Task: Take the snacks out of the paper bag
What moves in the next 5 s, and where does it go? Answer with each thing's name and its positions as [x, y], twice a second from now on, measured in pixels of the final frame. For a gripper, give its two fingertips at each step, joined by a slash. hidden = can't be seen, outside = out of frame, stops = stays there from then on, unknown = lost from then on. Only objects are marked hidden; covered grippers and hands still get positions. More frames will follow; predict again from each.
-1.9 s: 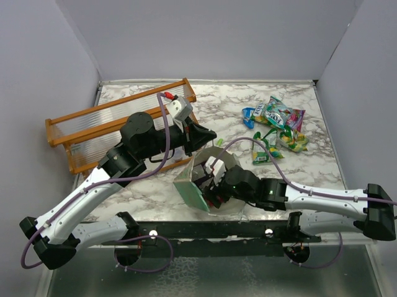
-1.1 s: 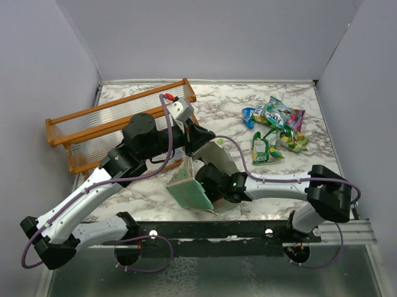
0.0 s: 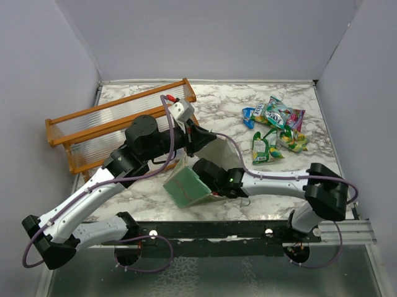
green paper bag: [202, 174] [210, 170] [205, 176] [200, 170] [201, 169] [202, 167] [202, 165] [202, 166] [204, 182] [204, 193] [203, 189]
purple snack pouch: hidden hidden hidden [199, 162] [209, 156] [223, 144] [245, 120] [253, 115] [244, 132] [239, 143] [239, 143]
small red snack packet: [215, 193] [222, 194] [217, 197] [207, 188] [207, 186] [207, 185] [207, 183] [196, 171] hidden hidden [200, 188]
robot's left gripper: [217, 135]/[217, 135] [213, 135]/[213, 135] [206, 132]/[206, 132] [207, 134]/[207, 134] [210, 136]/[210, 136] [201, 127]/[201, 127] [194, 123]/[194, 123] [201, 125]/[201, 125] [222, 164]/[222, 164] [214, 183]/[214, 183] [206, 166]/[206, 166]
robot's right gripper: [193, 189]/[196, 187] [201, 184]/[203, 182] [203, 187]/[204, 186] [203, 174]/[204, 173] [212, 166]/[213, 165] [218, 165]/[219, 164] [245, 136]/[246, 135] [254, 123]/[255, 123] [234, 138]/[249, 135] [232, 148]/[246, 140] [235, 167]/[242, 147]

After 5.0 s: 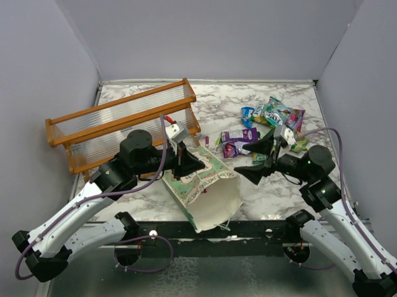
green paper bag: [203, 189] [202, 186] [199, 184] [196, 184] [195, 184] [195, 185] [195, 185] [193, 183] stops
robot's right gripper: [235, 168]/[242, 147] [228, 215]/[220, 188] [218, 213]/[209, 198] [210, 203]/[203, 192] [204, 197]/[200, 188] [200, 195]/[196, 184] [199, 195]/[197, 182] [192, 190]/[191, 180] [191, 195]/[189, 180] [182, 185]/[182, 174] [186, 177]/[186, 175]

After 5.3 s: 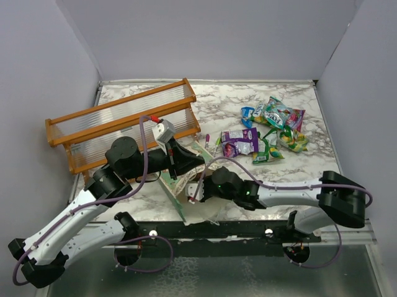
green paper bag: [194, 184] [194, 183] [195, 181] [192, 175] [214, 160] [223, 171] [227, 172] [232, 173] [238, 175] [255, 167] [263, 173]
small red snack packet: hidden [200, 178] [226, 164] [249, 117] [259, 114] hidden hidden [253, 134] [252, 134] hidden [251, 134]
robot's left gripper: [205, 160]/[205, 160] [202, 151]/[202, 151] [196, 143]/[196, 143] [191, 132]/[191, 132] [216, 122]/[216, 122] [234, 122]/[234, 122] [259, 126]/[259, 126] [248, 143]/[248, 143] [245, 141]/[245, 141] [275, 137]/[275, 137] [251, 141]/[251, 141]
robot's right gripper: [193, 182]/[193, 181] [200, 188]/[200, 187] [231, 170]/[232, 169] [248, 123]/[249, 122] [263, 116]/[264, 116] [263, 125]/[264, 125] [262, 124]/[263, 124] [260, 120]/[264, 120] [256, 115]/[277, 113] [276, 100]/[303, 100] [273, 102]/[300, 102]

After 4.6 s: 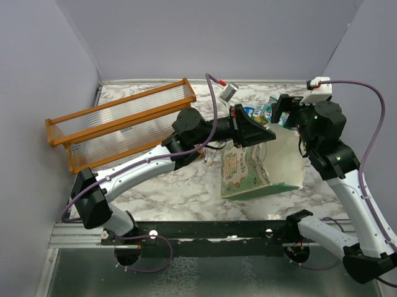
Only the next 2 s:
green paper bag: [262, 163] [263, 176] stops
robot's left gripper: [276, 134]/[276, 134] [242, 139]/[242, 139] [226, 129]/[235, 134] [165, 88]/[189, 98] [111, 88]/[142, 91]
robot's right gripper: [273, 103]/[301, 103] [272, 103]/[300, 103] [278, 106]/[306, 104] [297, 103]/[330, 99] [309, 98]/[344, 93]

